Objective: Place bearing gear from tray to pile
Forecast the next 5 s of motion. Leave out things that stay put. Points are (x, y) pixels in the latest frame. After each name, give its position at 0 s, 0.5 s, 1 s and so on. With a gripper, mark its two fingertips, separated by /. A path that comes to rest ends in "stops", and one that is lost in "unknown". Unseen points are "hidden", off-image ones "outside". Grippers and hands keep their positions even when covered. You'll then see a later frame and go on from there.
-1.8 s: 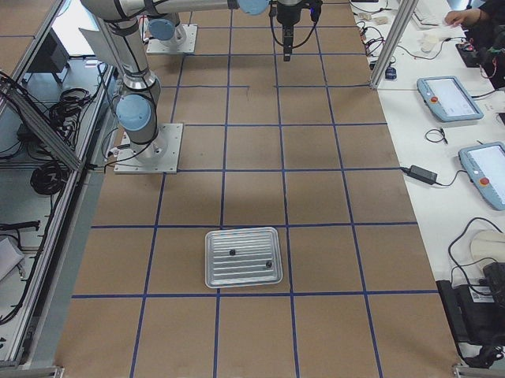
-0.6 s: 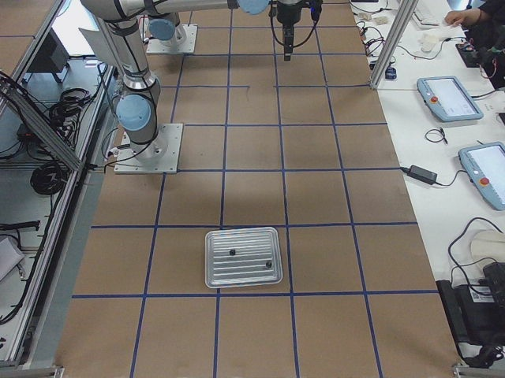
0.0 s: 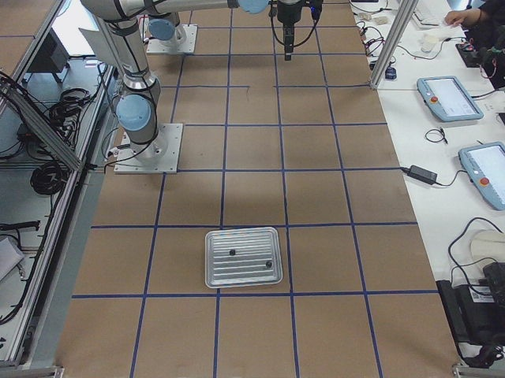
robot's right gripper: (287, 44)/(288, 60) (287, 44)/(288, 60) (290, 60)/(293, 76) (283, 109)/(290, 130) (265, 181)/(271, 204) (240, 224)/(248, 247) (232, 238)/(239, 260) (231, 240)/(239, 260) (231, 240)/(239, 260) (229, 243)/(237, 260) (230, 246)/(235, 259)

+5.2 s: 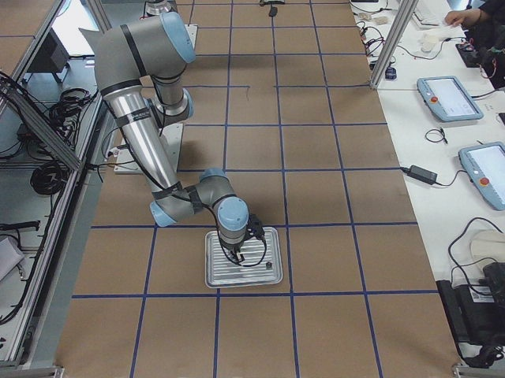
small black bearing gear: hidden (241, 254) (256, 225) (266, 184) (270, 135) (274, 87) stops
robot's left gripper: outside outside outside outside outside outside outside outside outside/(282, 5) (280, 42)/(283, 52) (277, 68)/(279, 80)
robot's right gripper: (231, 250)/(233, 255) (233, 248)/(235, 254) (250, 220)/(253, 226) (282, 159)/(284, 164) (284, 111)/(284, 115) (277, 85)/(276, 89) (275, 80)/(273, 84) (283, 78)/(280, 89) (294, 102)/(297, 117) (302, 149)/(311, 166) (297, 204)/(310, 225)

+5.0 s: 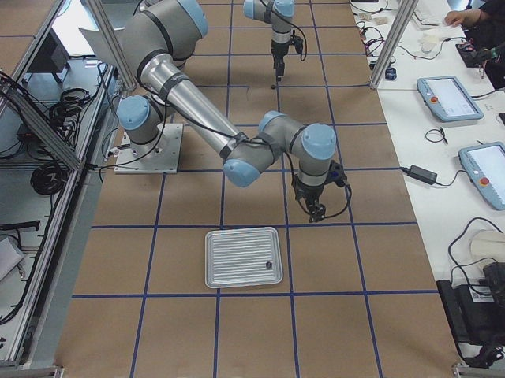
small black bearing gear: (273, 87) (273, 87) (273, 87) (274, 81) (277, 71) (279, 64) hidden hidden hidden hidden hidden
small black bearing gear: (268, 265) (268, 265) (268, 265) hidden hidden hidden hidden hidden (287, 226) (291, 164) (295, 103)
robot's left gripper: (277, 67)/(279, 79) (277, 76)/(280, 87) (272, 79)/(274, 91) (272, 82)/(274, 90) (274, 79)/(275, 84) (278, 43)/(279, 47) (269, 16)/(269, 19) (259, 11)/(259, 14) (258, 12)/(257, 15) (263, 7)/(263, 13) outside/(268, 8)
robot's right gripper: (299, 200)/(312, 221) (279, 240)/(290, 262) (268, 250)/(275, 273) (266, 250)/(271, 272) (267, 253)/(270, 269) (268, 257)/(271, 270) (269, 260)/(271, 270) (270, 260)/(271, 267) (284, 211)/(285, 217) (301, 129)/(302, 134) (295, 85)/(296, 89)

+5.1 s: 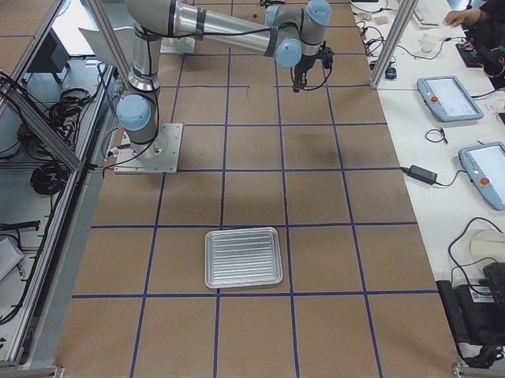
small black bearing gear: (296, 90) (284, 79) (279, 84) (279, 84) (279, 84) (279, 84) (279, 84) (279, 84) (279, 84) hidden hidden
robot's left gripper: outside/(270, 7) outside/(273, 8) (272, 9)/(275, 16) (271, 23)/(275, 31) (273, 53)/(278, 62) (280, 67)/(284, 77) (279, 74)/(283, 84) (280, 78)/(282, 85) (280, 80)/(281, 84) (284, 62)/(285, 65) (282, 16)/(283, 19)
robot's right gripper: (293, 80)/(293, 84) (281, 78)/(281, 81) (284, 74)/(282, 82) (295, 60)/(293, 75) (289, 43)/(287, 59) (291, 41)/(290, 57) (295, 39)/(294, 55) (300, 37)/(300, 53) stops

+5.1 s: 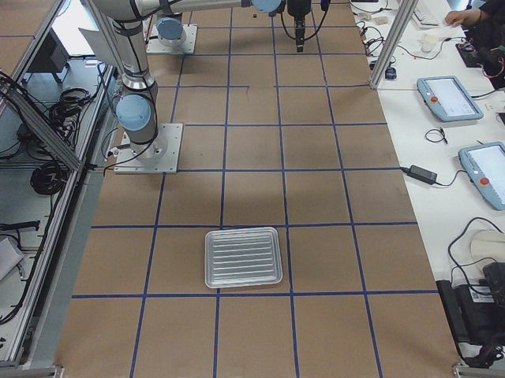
robot's left gripper: (279, 11)/(280, 14) (267, 8)/(267, 11) (262, 13)/(262, 16) (260, 15)/(260, 17) (266, 5)/(266, 13) outside outside outside stops

